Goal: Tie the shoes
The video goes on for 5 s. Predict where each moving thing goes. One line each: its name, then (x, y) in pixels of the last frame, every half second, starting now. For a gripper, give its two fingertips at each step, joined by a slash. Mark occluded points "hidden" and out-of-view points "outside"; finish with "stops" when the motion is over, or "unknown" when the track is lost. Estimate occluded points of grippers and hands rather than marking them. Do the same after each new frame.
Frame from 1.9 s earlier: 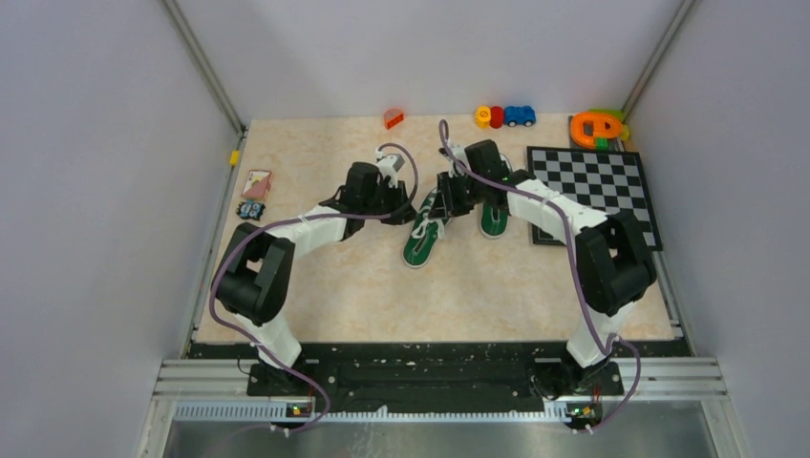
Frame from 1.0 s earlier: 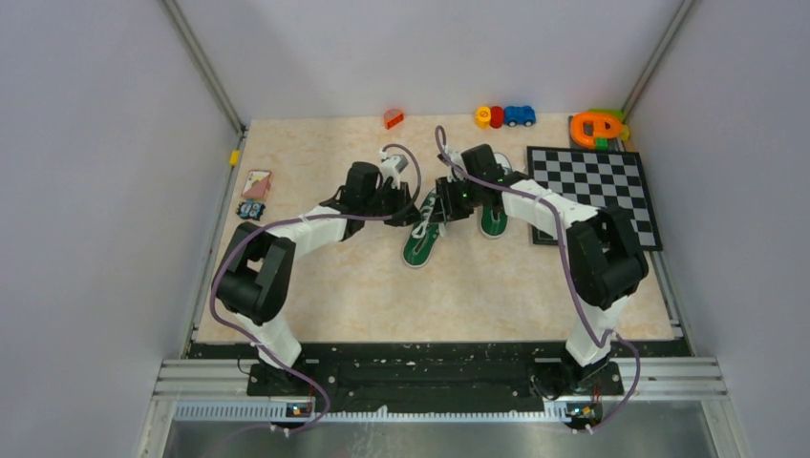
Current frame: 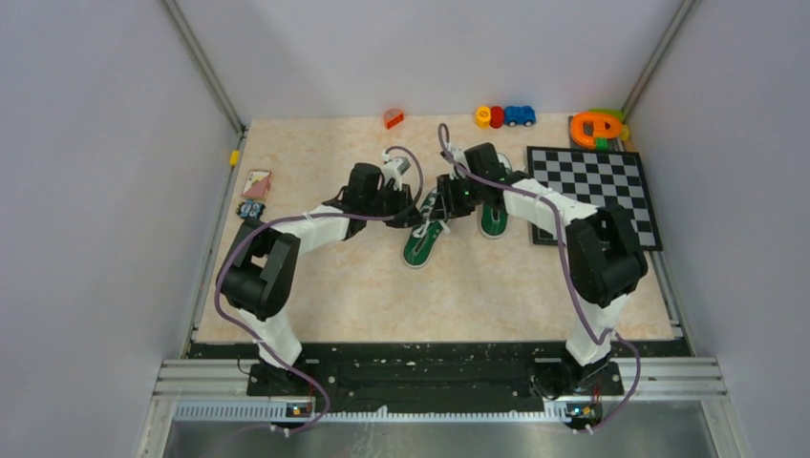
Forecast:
robot's left gripper: (422, 219)/(425, 220) (422, 219)/(425, 220) (421, 218)/(424, 218) (420, 217)/(422, 218) (420, 217)/(422, 218) (416, 219)/(419, 219) (365, 226)/(390, 228) (329, 241)/(359, 240) (331, 243)/(362, 243) (365, 252)/(389, 258) (393, 239)/(415, 247)
robot's right gripper: (431, 218)/(438, 217) (428, 220)/(433, 219) (425, 219)/(428, 218) (426, 217)/(432, 216) (431, 211)/(436, 211) (441, 224)/(448, 223) (469, 223)/(482, 219) (508, 225)/(540, 226) (520, 232)/(554, 236) (515, 238)/(546, 240) (468, 252)/(490, 245)

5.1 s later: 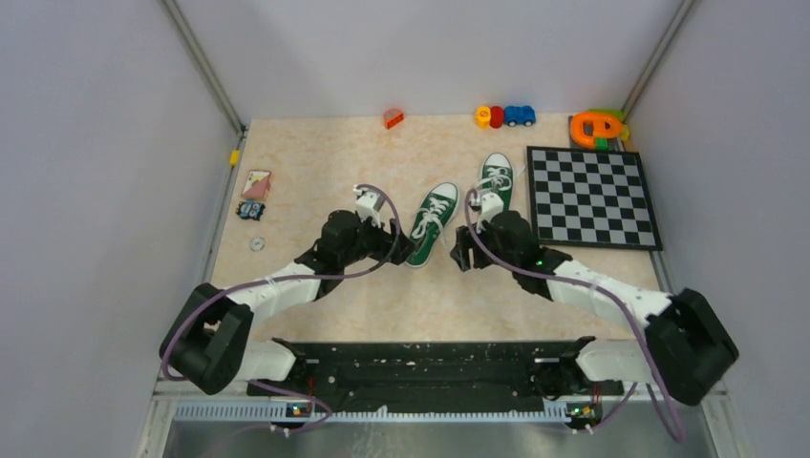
green sneaker with white laces: (430, 225) (430, 225) (455, 231) (477, 236) (480, 238) (480, 238) (480, 238) (479, 238) (453, 249) (439, 249) (432, 248)
robot's left gripper: (395, 236)/(417, 244) (386, 229)/(407, 233) (391, 233)/(411, 234) (409, 238)/(427, 239) (456, 224)/(466, 236) (483, 228)/(487, 237) (483, 239)/(483, 239) (438, 224)/(438, 224) (390, 204)/(390, 204) (393, 207)/(393, 207) (374, 179)/(374, 179)
robot's right gripper: (454, 252)/(473, 244) (445, 242)/(446, 241) (479, 156)/(479, 156) (496, 172)/(496, 172) (507, 190)/(507, 190) (507, 189)/(507, 189) (509, 189)/(509, 189) (516, 192)/(516, 192) (504, 180)/(504, 180) (521, 201)/(521, 201) (544, 241)/(544, 241)

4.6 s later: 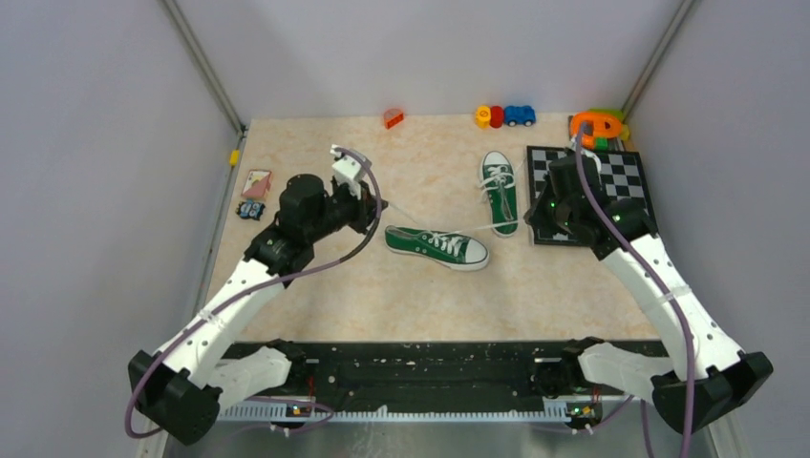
green sneaker with white laces: (437, 248) (430, 248) (434, 260) (442, 266) (438, 256) (438, 256) (437, 255) (434, 253) (424, 248) stops
robot's left gripper: (386, 201)/(386, 201) (369, 176)/(369, 176) (358, 194)/(358, 194) (366, 215)/(366, 215) (361, 202)/(361, 202) (383, 220)/(390, 222) (376, 243)/(385, 244) (377, 267)/(386, 267) (383, 264)/(391, 265) (375, 226)/(394, 242) (388, 223)/(393, 245)
robot's right gripper: (528, 215)/(528, 215) (545, 234)/(545, 234) (554, 227)/(554, 227) (559, 275)/(559, 275) (558, 289)/(558, 289) (523, 265)/(536, 270) (495, 252)/(495, 252) (469, 238)/(469, 238) (452, 220)/(453, 221) (448, 204)/(454, 204) (457, 214)/(462, 214)

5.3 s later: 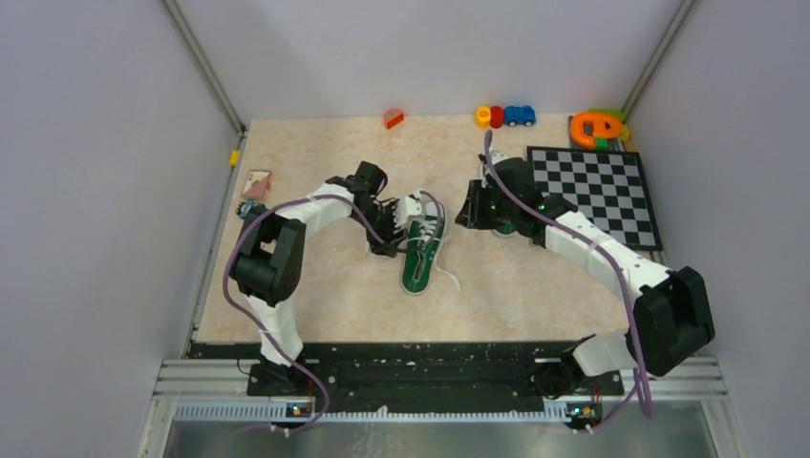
robot's left gripper: (392, 237)/(395, 255) (394, 248)/(394, 248) (395, 241)/(395, 241) (408, 221)/(408, 221) (407, 211)/(407, 211) (412, 211)/(412, 211) (412, 211)/(412, 211) (407, 209)/(412, 210) (395, 226)/(407, 230) (401, 227)/(420, 236) (419, 230)/(419, 230)
robot's right gripper: (457, 220)/(463, 220) (457, 222)/(461, 222) (454, 231)/(457, 231) (440, 227)/(444, 226) (422, 221)/(430, 216) (409, 220)/(421, 211) (405, 223)/(412, 218) (407, 221)/(407, 221) stops

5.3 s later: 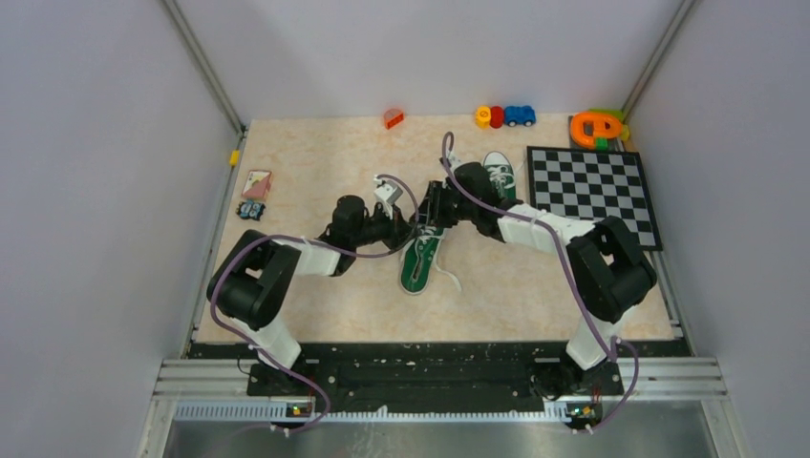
robot's right gripper: (411, 220)/(418, 221) (412, 213)/(418, 214) (417, 215)/(417, 215) (416, 216)/(416, 216) (423, 210)/(433, 212) (450, 252)/(464, 253) (432, 252)/(439, 253) (473, 234)/(473, 234) (491, 238)/(491, 238) (467, 205)/(483, 207) (453, 219)/(463, 238)

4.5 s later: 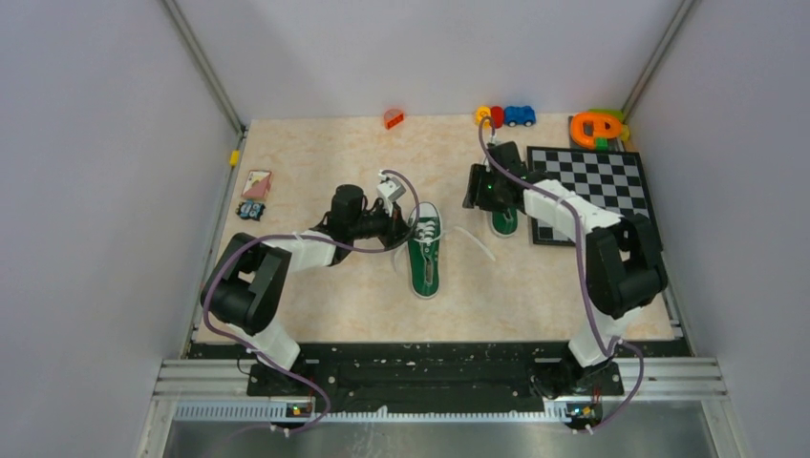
robot's right gripper: (466, 204)/(483, 207) (452, 220)/(460, 239) (442, 222)/(446, 237) (442, 222)/(443, 225) (446, 200)/(446, 200) (433, 211)/(433, 211) (428, 207)/(429, 210) (428, 214)/(430, 219) stops

